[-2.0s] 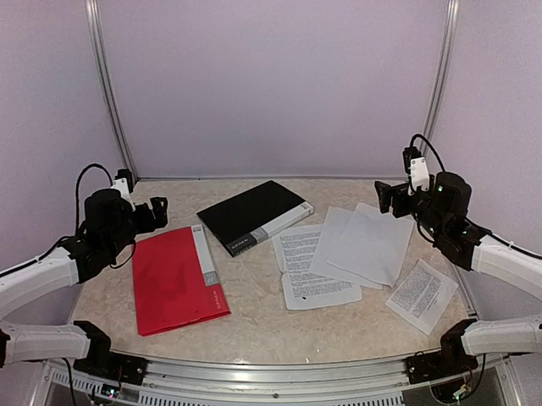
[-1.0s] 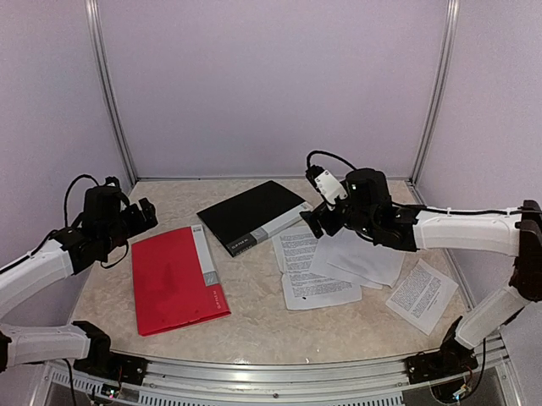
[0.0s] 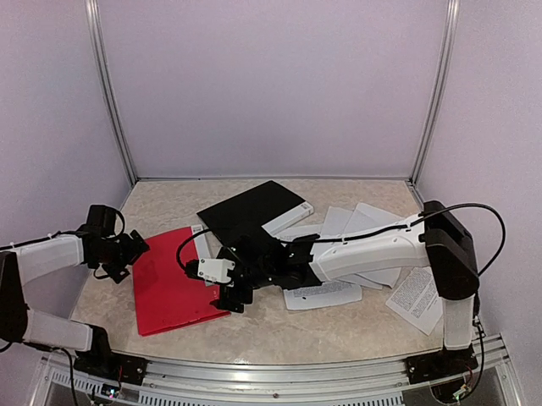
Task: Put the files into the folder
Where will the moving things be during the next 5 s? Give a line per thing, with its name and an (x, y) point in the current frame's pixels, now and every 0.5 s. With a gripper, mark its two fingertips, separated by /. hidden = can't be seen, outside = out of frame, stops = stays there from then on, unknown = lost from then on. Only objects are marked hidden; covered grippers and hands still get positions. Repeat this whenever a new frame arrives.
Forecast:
red folder: (178, 279) (178, 279) (181, 278) (182, 278) (186, 274) (191, 269) (189, 266) (183, 251) (183, 250) (195, 256) (215, 257)
black folder: (254, 217) (254, 217) (254, 217) (255, 217) (260, 214) (265, 212) stops
robot's left gripper: (128, 271)/(148, 247) (131, 279)/(148, 255) (136, 275)/(150, 253) (136, 272)/(148, 253) (139, 266)/(148, 251) (145, 255)/(152, 242) (155, 241)/(160, 231) (173, 198)/(173, 198) (193, 197)/(194, 196) (243, 207)/(259, 199) (268, 225)/(290, 217)
robot's right gripper: (212, 305)/(215, 268) (214, 319)/(214, 286) (224, 324)/(226, 290) (232, 323)/(237, 292) (233, 298)/(245, 274) (225, 282)/(241, 267) (223, 287)/(235, 273) (230, 287)/(240, 275) (249, 258)/(263, 245) (292, 221)/(314, 215) (314, 211)/(339, 207)

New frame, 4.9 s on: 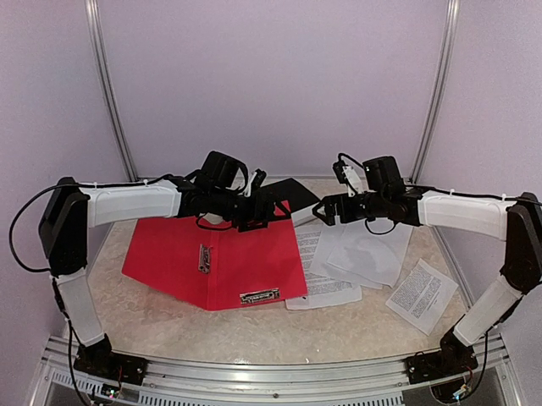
robot's left gripper: (267, 224)/(289, 216) (239, 228)/(261, 226) (197, 229)/(220, 222) (178, 259)/(198, 247) (222, 252)/(236, 257) (239, 269)/(247, 283) (244, 281)/(251, 298) (244, 286)/(249, 302) (247, 292)/(251, 306) (250, 293)/(253, 303) (251, 295)/(253, 302)
robot's right gripper: (314, 211)/(339, 207) (289, 240)/(310, 231) (261, 273)/(278, 261) (265, 277)/(281, 265) (276, 288)/(287, 280) (276, 293)/(284, 289) (275, 296)/(280, 294) stops

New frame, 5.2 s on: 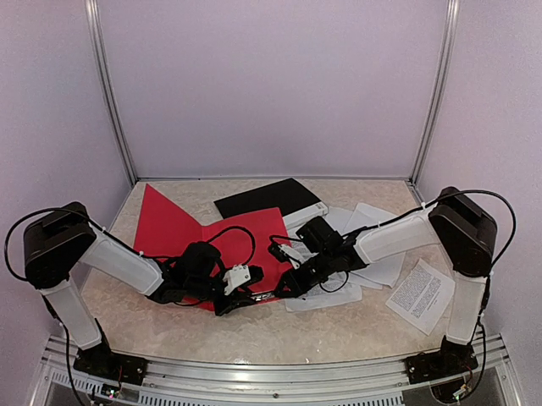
red folder: (217, 253) (217, 253) (217, 253) (217, 253) (217, 253) (217, 253) (215, 252) (215, 252) (215, 252) (215, 252) (203, 269)
robot's right gripper: (275, 295)/(278, 293) (275, 295)/(278, 293) (276, 295)/(278, 293) (275, 294)/(278, 293) (276, 293)/(279, 292) (277, 292)/(278, 291) (278, 290)/(278, 290) (278, 290)/(278, 290) (278, 289)/(278, 289) (276, 286)/(276, 286) (274, 276)/(275, 276)

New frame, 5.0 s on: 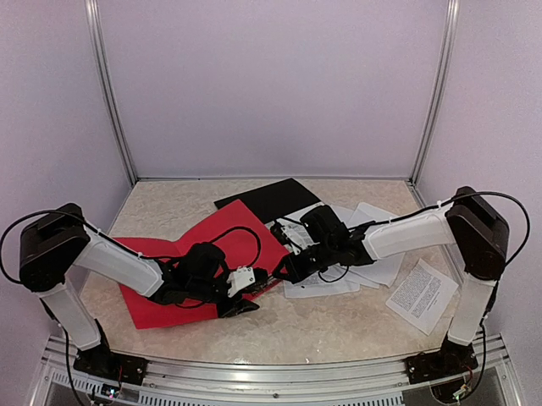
robot's left gripper: (254, 292)/(257, 307) (248, 284)/(255, 306) (273, 256)/(281, 275) (277, 270)/(281, 281) (267, 281)/(269, 285) (248, 288)/(250, 292) (237, 284)/(243, 295) (233, 270)/(245, 285) (216, 255)/(233, 269) (197, 248)/(217, 259) (184, 241)/(205, 249)
robot's right gripper: (273, 275)/(275, 275) (267, 272)/(276, 267) (295, 261)/(306, 258) (304, 263)/(314, 260) (303, 266)/(312, 263) (280, 259)/(289, 256) (275, 272)/(282, 269) (270, 285)/(276, 281) (254, 279)/(259, 276) (245, 294)/(251, 290) (229, 300)/(240, 289)

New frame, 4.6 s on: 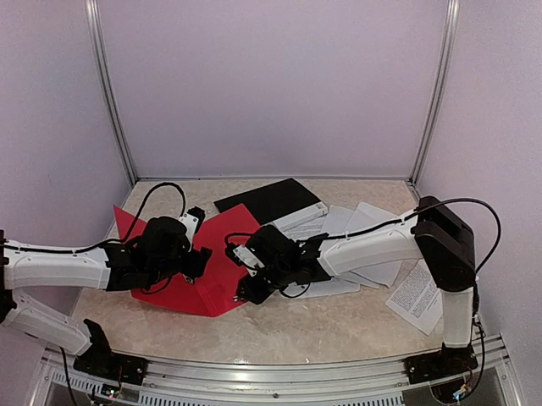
blank white sheet with creased corners: (371, 244) (371, 244) (371, 244) (371, 244) (371, 244) (371, 244) (371, 244) (371, 241) (371, 239) (367, 234) (359, 229)
robot's left gripper: (189, 242)/(210, 252) (181, 240)/(203, 248) (176, 235)/(197, 241) (172, 234)/(199, 241) (177, 222)/(211, 228) (202, 227)/(234, 232) (207, 231)/(238, 237) (207, 230)/(237, 236) (203, 223)/(235, 229) (213, 213)/(243, 220) (232, 198)/(257, 207)
robot's right gripper: (238, 295)/(245, 290) (230, 300)/(241, 288) (229, 310)/(237, 298) (230, 307)/(246, 285) (316, 230)/(344, 225) (392, 225)/(416, 233) (398, 226)/(416, 235) (399, 225)/(405, 228) (407, 213)/(407, 213) (374, 190)/(374, 190) (339, 163)/(339, 163)

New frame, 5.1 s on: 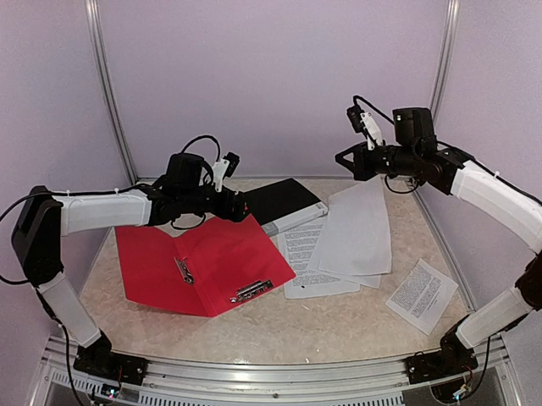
blank white sheet with creased corners: (356, 228) (352, 238) (349, 248) (348, 247) (345, 246) (323, 221) (299, 192) (274, 196) (259, 224) (248, 245) (250, 239)
robot's left gripper: (234, 195)/(258, 205) (238, 196)/(261, 206) (242, 201)/(265, 213) (241, 200)/(264, 213) (240, 201)/(264, 213) (234, 199)/(259, 211) (205, 188)/(234, 195) (159, 189)/(193, 185) (139, 191)/(174, 185) stops
robot's right gripper: (338, 158)/(338, 158) (369, 223)/(391, 223) (375, 227)/(395, 229) (376, 224)/(386, 226) (383, 224)/(383, 224) (375, 179)/(375, 179) (300, 137)/(300, 137) (242, 150)/(242, 150) (239, 163)/(239, 163) (264, 203)/(264, 203) (259, 194)/(259, 194)

